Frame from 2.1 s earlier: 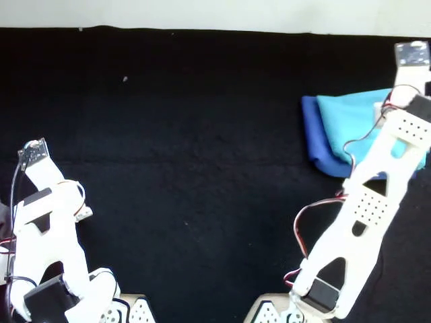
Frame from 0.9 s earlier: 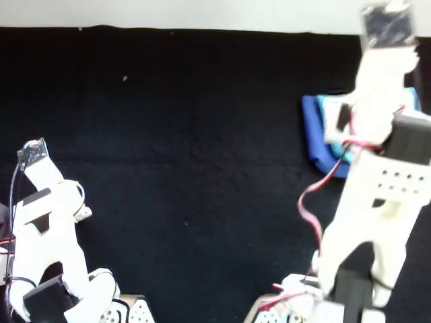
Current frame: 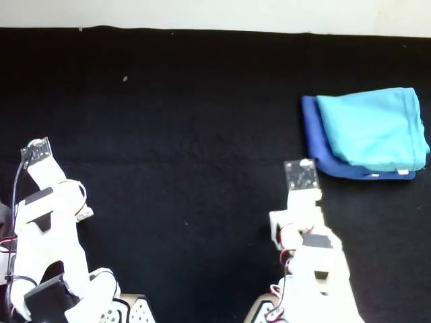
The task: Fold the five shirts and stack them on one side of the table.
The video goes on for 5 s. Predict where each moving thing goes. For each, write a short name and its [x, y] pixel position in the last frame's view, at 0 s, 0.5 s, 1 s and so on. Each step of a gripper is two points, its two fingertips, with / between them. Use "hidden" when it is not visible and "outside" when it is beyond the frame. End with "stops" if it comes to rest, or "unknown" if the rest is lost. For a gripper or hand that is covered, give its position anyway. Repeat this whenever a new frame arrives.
white printed T-shirt: [15, 262] [15, 262] [15, 262] [15, 262] [15, 262] [13, 259] [12, 239] [25, 161] [119, 112] [180, 143] [188, 172]
dark gray printed T-shirt: [7, 227] [7, 227] [7, 227] [7, 227] [7, 227] [7, 227] [10, 223] [24, 211] [31, 195] [27, 187] [25, 187]
left gripper: [61, 192]/[65, 190] [62, 192]/[67, 189] [40, 198]/[47, 193] [12, 246]/[20, 231] [0, 271]/[5, 257] outside outside outside [85, 58]/[98, 59] [151, 73]/[161, 74] [127, 120]/[134, 119]

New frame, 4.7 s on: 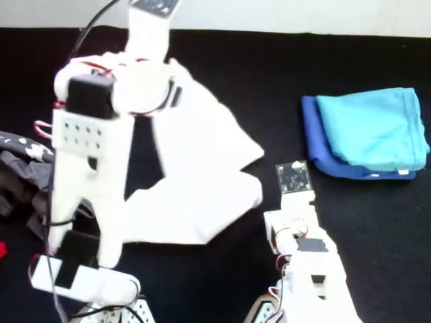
dark gray printed T-shirt: [26, 184] [24, 188] [22, 192] [20, 195] stops
left gripper: [159, 95]/[165, 96] [106, 136]/[113, 135] [53, 177]/[61, 173] [0, 219]/[9, 212] [51, 201]/[69, 199] [88, 222]/[106, 225] [102, 227]/[108, 227] stops
right gripper: [294, 209]/[301, 207] [294, 209]/[301, 207] [294, 209]/[301, 207] [294, 209]/[301, 207] [277, 186]/[294, 179] [228, 151]/[254, 137] [196, 134]/[214, 124] [217, 120]/[228, 115] [230, 112]/[237, 109] [214, 122]/[224, 116] [198, 132]/[212, 122]

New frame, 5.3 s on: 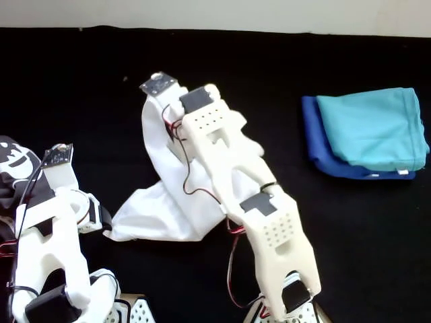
white printed T-shirt: [193, 172] [193, 172] [203, 161] [234, 154] [253, 153] [247, 150] [237, 132] [213, 135] [200, 138] [192, 138] [189, 138]
left gripper: [102, 227]/[108, 227] [102, 227]/[108, 227] [102, 227]/[108, 227] [115, 211]/[132, 215] [147, 210]/[167, 218] [148, 195]/[158, 200] [100, 138]/[107, 139] [65, 113]/[72, 114] [94, 125]/[100, 127] [112, 108]/[134, 118] [156, 141]/[180, 153]
right gripper: [189, 138]/[204, 127] [201, 124]/[209, 119] [246, 82]/[253, 78] [333, 60]/[341, 59] [376, 60]/[383, 62] [376, 65]/[383, 66] [379, 52]/[391, 54] [369, 51]/[381, 53] [329, 79]/[336, 81] [317, 88]/[324, 90] [317, 90]/[323, 91]

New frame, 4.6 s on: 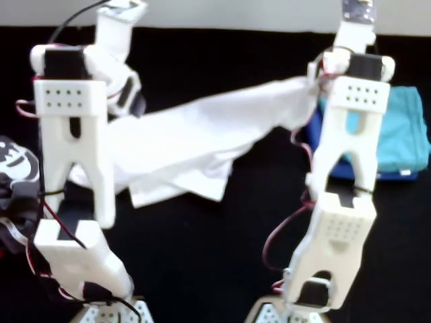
white printed T-shirt: [191, 138] [189, 138] [188, 138] [188, 138] [186, 140] [209, 130] [234, 121] [225, 132] [235, 146] [238, 156] [223, 166]
left gripper: [113, 103]/[139, 114] [166, 151]/[190, 163] [199, 182]/[220, 193] [214, 187]/[219, 190] [205, 165]/[210, 168] [150, 124]/[156, 127] [84, 107]/[93, 111] [47, 106]/[57, 117] [52, 95]/[60, 105] [32, 116]/[41, 128] [68, 99]/[78, 106]
right gripper: [317, 89]/[324, 90] [316, 90]/[323, 91] [316, 90]/[323, 92] [316, 90]/[323, 92] [315, 96]/[321, 97] [335, 64]/[344, 66] [368, 34]/[384, 39] [381, 39]/[403, 44] [398, 37]/[418, 41] [411, 78]/[422, 79] [354, 14]/[376, 20]

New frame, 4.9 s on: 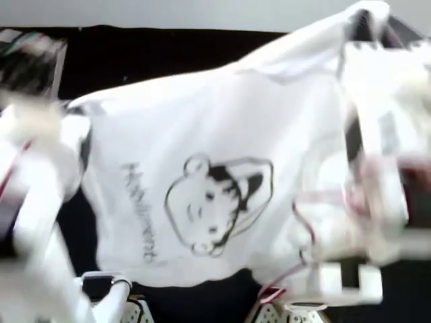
white printed T-shirt: [226, 170] [211, 151] [200, 140] [206, 156] [210, 162] [214, 168] [214, 168] [214, 169] [211, 170] [208, 167] [202, 161]
left gripper: [65, 103]/[75, 110] [81, 85]/[89, 89] [95, 81]/[101, 83] [100, 126]/[105, 128] [103, 158]/[108, 160] [106, 189]/[111, 191] [114, 200]/[119, 202] [101, 194]/[121, 205] [76, 143]/[102, 154] [94, 146]/[108, 152] [102, 141]/[108, 143]
right gripper: [363, 10]/[387, 17] [317, 29]/[332, 31] [278, 53]/[286, 51] [276, 95]/[283, 93] [284, 131]/[290, 129] [292, 167]/[298, 166] [294, 186]/[301, 185] [290, 195]/[309, 193] [287, 147]/[316, 143] [281, 132]/[297, 129] [276, 116]/[283, 115]

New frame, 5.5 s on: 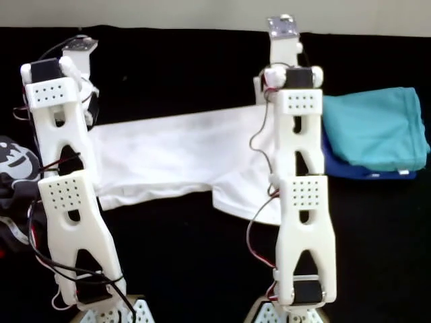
left gripper: [73, 130]/[92, 132] [73, 161]/[96, 168] [88, 201]/[106, 205] [98, 200]/[109, 202] [105, 198]/[111, 200] [105, 196]/[111, 199] [105, 196]/[111, 199] [105, 199]/[112, 201] [106, 202]/[113, 204] [105, 200]/[113, 202] [105, 198]/[114, 200]
right gripper: [269, 100]/[294, 98] [261, 95]/[288, 92] [261, 114]/[286, 108] [264, 162]/[281, 157] [274, 191]/[286, 187] [284, 192]/[298, 188] [272, 202]/[288, 197] [271, 212]/[281, 207] [285, 206]/[293, 202] [288, 202]/[297, 198] [291, 199]/[301, 194]

